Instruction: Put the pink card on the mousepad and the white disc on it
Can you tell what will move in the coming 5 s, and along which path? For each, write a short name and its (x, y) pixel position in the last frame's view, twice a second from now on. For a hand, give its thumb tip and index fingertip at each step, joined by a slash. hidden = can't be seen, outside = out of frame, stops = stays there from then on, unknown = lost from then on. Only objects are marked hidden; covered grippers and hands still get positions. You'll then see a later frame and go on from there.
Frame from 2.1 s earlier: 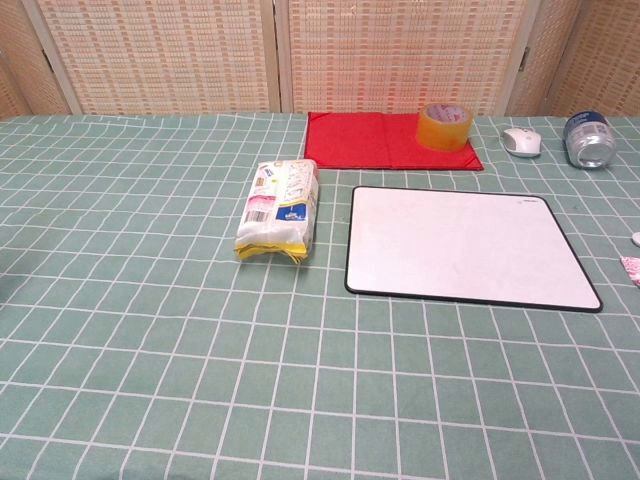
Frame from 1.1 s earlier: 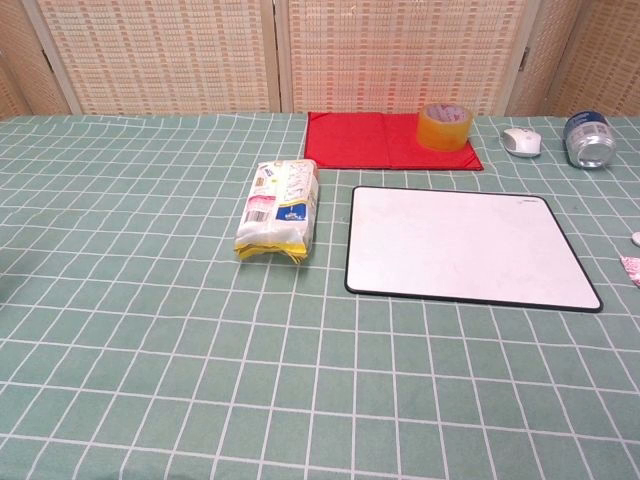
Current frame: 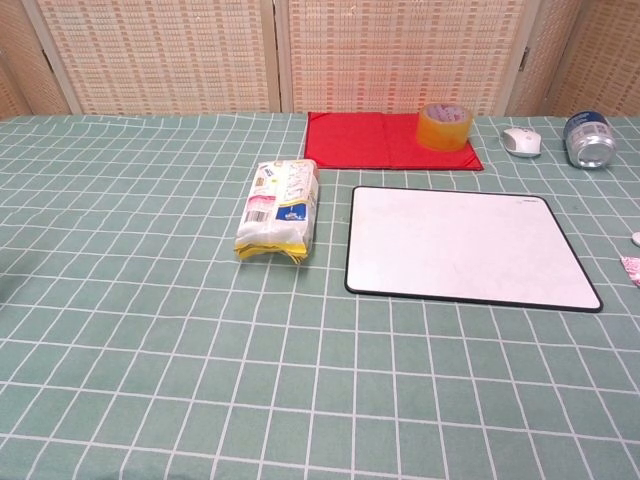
pink patterned card: (638, 274) (638, 274) (638, 274) (638, 274) (638, 274) (638, 274) (638, 275) (638, 266) (542, 214) (467, 220) (457, 234)
robot hand: outside outside outside outside outside outside outside outside (572, 231)/(547, 197) (493, 233)/(471, 197) (543, 227)/(523, 189)

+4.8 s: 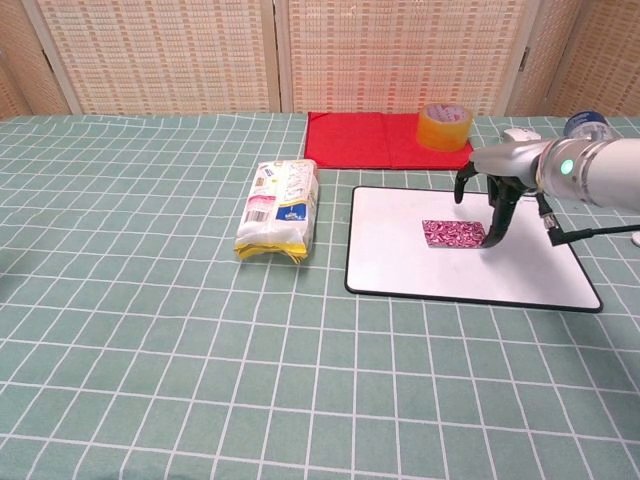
white disc: (638, 239) (638, 239) (638, 239) (638, 238) (638, 238) (637, 238) (634, 237) (623, 229) (489, 205) (472, 222) (469, 233)
robot hand: (483, 244)/(458, 201) (632, 201)/(620, 172) (638, 237)/(637, 220) (638, 245)/(638, 228) (638, 246)/(638, 228) (638, 247)/(635, 228) (637, 248)/(628, 228) (624, 238)/(616, 220) (492, 215)/(482, 196) (474, 231)/(465, 213) (479, 243)/(450, 192)

